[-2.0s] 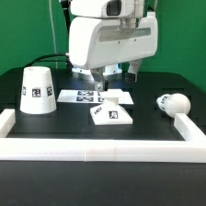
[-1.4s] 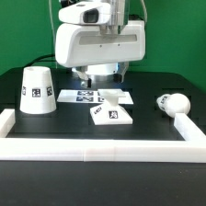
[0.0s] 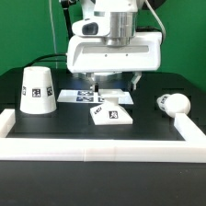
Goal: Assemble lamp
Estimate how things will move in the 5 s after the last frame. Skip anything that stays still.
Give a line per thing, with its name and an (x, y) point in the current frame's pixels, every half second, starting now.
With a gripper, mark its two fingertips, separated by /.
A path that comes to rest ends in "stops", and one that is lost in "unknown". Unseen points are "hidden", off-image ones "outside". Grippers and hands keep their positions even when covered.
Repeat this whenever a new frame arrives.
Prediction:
white lamp base: (111, 109) (111, 109) (109, 109) (109, 110) (123, 115) (147, 124) (157, 127) (164, 130) (167, 131) (165, 131) (165, 131)
gripper: (98, 92)/(128, 90) (96, 98)/(126, 96) (95, 100)/(123, 98) (98, 100)/(121, 98) (110, 105)/(134, 104) (134, 114)/(161, 113) (154, 120)/(182, 119) (155, 122)/(184, 120) (154, 123)/(186, 121) (143, 116)/(178, 113) (145, 91)/(176, 89)

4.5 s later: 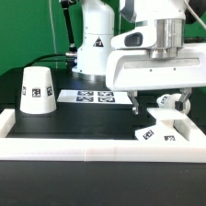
white lamp bulb: (174, 105) (174, 105) (174, 105) (174, 105) (174, 105) (174, 105) (174, 105) (174, 105) (174, 105) (174, 105) (171, 97)
gripper: (143, 116)/(178, 113) (145, 91)/(176, 89) (156, 91)/(185, 88) (174, 92)/(200, 89) (173, 93)/(199, 90) (169, 95)/(195, 91) (166, 94)/(191, 91) (163, 101)/(188, 97) (165, 107)/(190, 104) (162, 114)/(187, 111) (163, 113)/(184, 110)

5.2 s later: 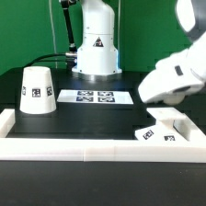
white lamp bulb: (170, 93) (155, 66) (154, 65) (147, 62) (147, 65) (142, 69) (154, 68) (172, 64) (169, 76) (170, 77) (171, 78)
gripper: (161, 106)/(182, 101) (143, 76)/(167, 70) (142, 76)/(168, 70) (136, 68)/(163, 64) (135, 67)/(164, 65) (131, 64)/(161, 65) (145, 56)/(175, 59) (161, 58)/(191, 60) (159, 69)/(188, 70) (160, 71)/(189, 72) (162, 71)/(191, 72)

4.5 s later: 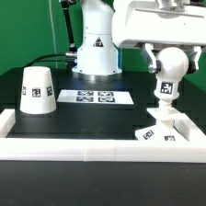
white lamp bulb: (170, 77) (171, 78) (171, 81) (170, 85) (169, 89) (167, 89) (166, 88) (165, 88) (165, 88) (166, 89) (168, 89)
gripper: (160, 71)/(189, 72) (162, 71)/(191, 72) (161, 77)/(189, 78) (160, 82)/(188, 83) (159, 83)/(190, 85) (157, 72)/(191, 74) (157, 65)/(191, 67) (150, 77)/(184, 76) (151, 82)/(184, 78) (153, 83)/(181, 80) (153, 83)/(183, 80)

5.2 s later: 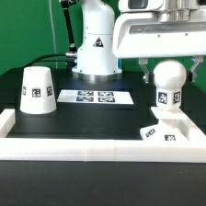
white lamp bulb: (169, 89) (171, 89) (172, 89) (171, 89) (172, 89) (173, 89) (174, 89) (176, 89) (176, 89) (175, 90) (172, 90)
gripper: (154, 82)/(186, 81) (156, 80)/(187, 83) (159, 80)/(184, 84) (161, 80)/(183, 85) (156, 80)/(192, 83) (154, 82)/(193, 82) (161, 84)/(195, 80) (167, 84)/(191, 79) (174, 87)/(182, 80) (181, 92)/(174, 83) (180, 91)/(173, 84)

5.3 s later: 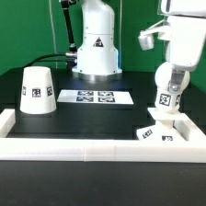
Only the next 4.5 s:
gripper: (176, 91)/(172, 84) (163, 90)/(179, 86) (159, 89)/(184, 87) (156, 86)/(187, 88) (155, 85)/(186, 91) (155, 83)/(194, 88) (156, 86)/(190, 84) (161, 88)/(184, 83) (173, 89)/(175, 81) (179, 91)/(168, 81)

